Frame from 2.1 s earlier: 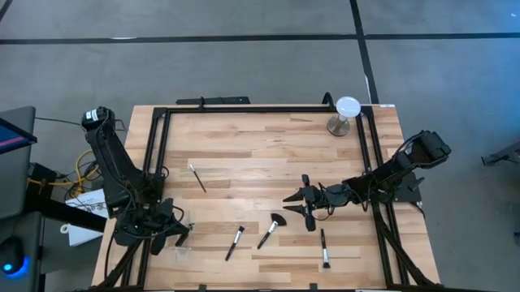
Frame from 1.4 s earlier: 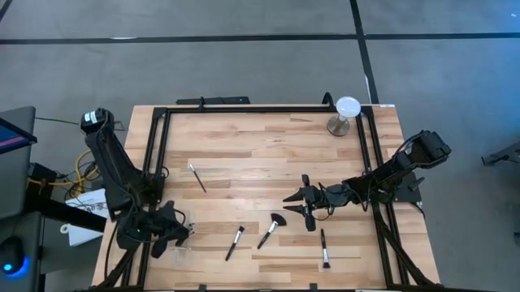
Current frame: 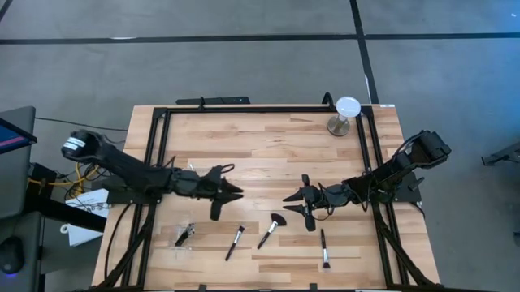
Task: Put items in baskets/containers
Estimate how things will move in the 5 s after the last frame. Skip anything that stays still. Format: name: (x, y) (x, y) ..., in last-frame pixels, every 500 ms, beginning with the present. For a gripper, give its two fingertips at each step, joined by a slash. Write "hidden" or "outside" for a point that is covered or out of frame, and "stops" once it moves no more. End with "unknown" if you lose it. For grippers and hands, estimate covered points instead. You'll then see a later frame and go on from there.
robot's left gripper: (244, 192)/(244, 196) (259, 181)/(259, 185) (259, 196)/(258, 200) (254, 197)/(253, 202) (254, 197)/(253, 202) (255, 197)/(253, 202) (255, 197)/(254, 201) (255, 194)/(254, 199) (256, 187)/(255, 191) stops
robot's right gripper: (283, 207)/(282, 201) (283, 207)/(283, 202) (283, 206)/(283, 201) (283, 205)/(283, 199) (283, 203)/(283, 197) (282, 201)/(283, 196) (282, 201)/(282, 196) (282, 196)/(282, 191) (286, 198)/(287, 193) (291, 199)/(292, 194) (290, 215)/(291, 209)

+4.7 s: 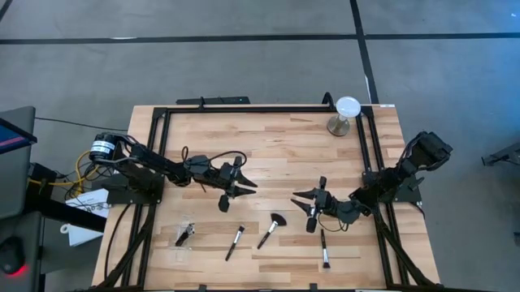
robot's left gripper: (257, 188)/(256, 192) (255, 185)/(254, 190) (247, 186)/(245, 191) stops
robot's right gripper: (291, 200)/(292, 194) (288, 218)/(289, 212) (304, 237)/(307, 232) (314, 238)/(317, 233) (321, 254)/(325, 250) (322, 259)/(328, 251) (327, 258)/(334, 252) (324, 257)/(331, 251) (323, 258)/(328, 252) (324, 259)/(328, 254) (327, 254)/(328, 253)

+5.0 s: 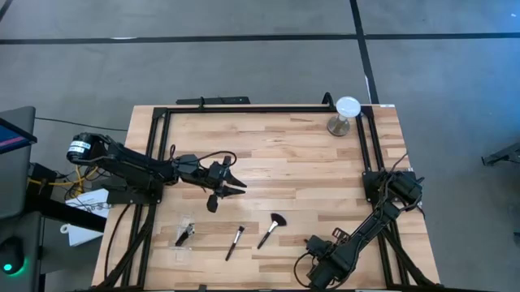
round-headed makeup brush: (321, 249) (314, 238) (296, 215) (277, 212) (274, 213) (272, 209) (271, 204) (269, 199) (272, 207) (264, 206) (261, 209)
robot's left gripper: (247, 188)/(245, 192) (247, 187)/(245, 191) (266, 195)/(265, 198) (272, 205)/(271, 207) (270, 208)/(269, 213) (269, 210)/(269, 215) (270, 208)/(269, 209) (274, 200)/(273, 202) (278, 208)/(277, 210) (270, 208)/(269, 211) (267, 211)/(266, 214)
robot's right gripper: (327, 254)/(328, 253) (318, 238)/(318, 236) (297, 215)/(297, 213) (283, 207)/(283, 206) (279, 208)/(279, 207) (271, 202)/(271, 201) (272, 207)/(271, 205) (277, 216)/(278, 214) (305, 217)/(307, 214) (304, 207)/(311, 198) (281, 200)/(284, 191)

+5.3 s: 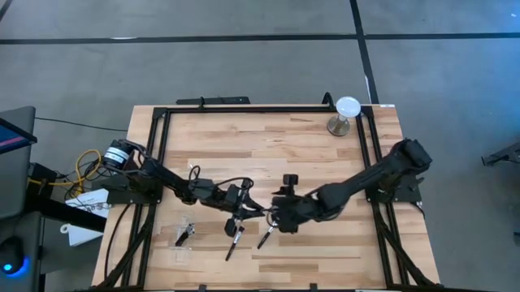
round-headed makeup brush: (259, 210) (253, 210) (261, 207) (264, 206) (264, 206) (265, 207) (264, 208) (264, 208) (264, 208) (241, 217) (208, 225)
robot's left gripper: (266, 212)/(265, 215) (258, 209)/(257, 213) (266, 206)/(265, 209) (268, 207)/(268, 210) (268, 207)/(268, 210) (269, 207)/(268, 212) (269, 206)/(268, 213) (268, 207)/(268, 213) (268, 208)/(268, 210) (261, 215)/(261, 217) (218, 232)/(217, 235)
robot's right gripper: (272, 202)/(272, 194) (284, 199)/(284, 192) (278, 205)/(277, 198) (269, 216)/(267, 202) (267, 207)/(267, 205) (259, 207)/(259, 206) (256, 209)/(256, 209) (256, 209)/(256, 209) (256, 210)/(256, 207) (274, 226)/(273, 216) (282, 233)/(282, 225)

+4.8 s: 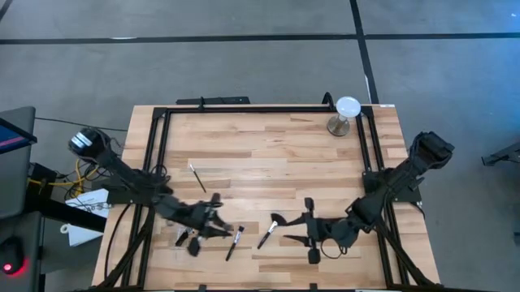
round-headed makeup brush: (219, 227) (196, 220) (192, 215) (189, 215) stops
robot's left gripper: (234, 232)/(233, 235) (208, 217)/(208, 219) (206, 212)/(205, 215) (201, 208)/(200, 211) (196, 211)/(195, 214) (195, 212)/(195, 215) (196, 210)/(195, 215) (198, 185)/(200, 194) (210, 162)/(215, 168) (199, 165)/(206, 169) (198, 171)/(207, 174)

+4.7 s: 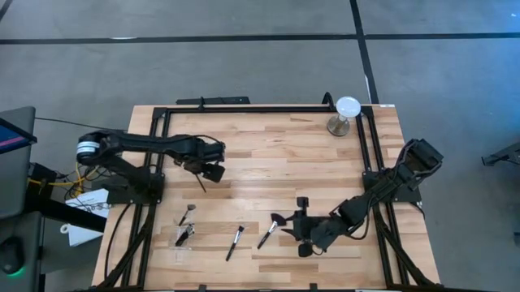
thin makeup brush: (197, 178) (197, 178) (197, 178) (197, 178) (197, 178) (197, 179) (198, 179) (200, 179) (202, 179) (207, 182) (213, 187)
robot's left gripper: (199, 170)/(207, 174) (196, 167)/(206, 169) (192, 173)/(200, 174) (192, 174)/(200, 174) (193, 175)/(200, 175) (197, 175)/(199, 175) (197, 174)/(200, 175) (196, 175)/(199, 176) (199, 175)/(200, 175) (213, 170)/(213, 170) (215, 184)/(215, 185)
robot's right gripper: (281, 229)/(281, 222) (287, 228)/(286, 221) (285, 220)/(284, 213) (283, 211)/(282, 205) (285, 213)/(284, 207) (288, 219)/(287, 213) (287, 222)/(287, 216) (288, 224)/(287, 217) (287, 223)/(286, 216) (288, 226)/(287, 219) (288, 228)/(287, 221)

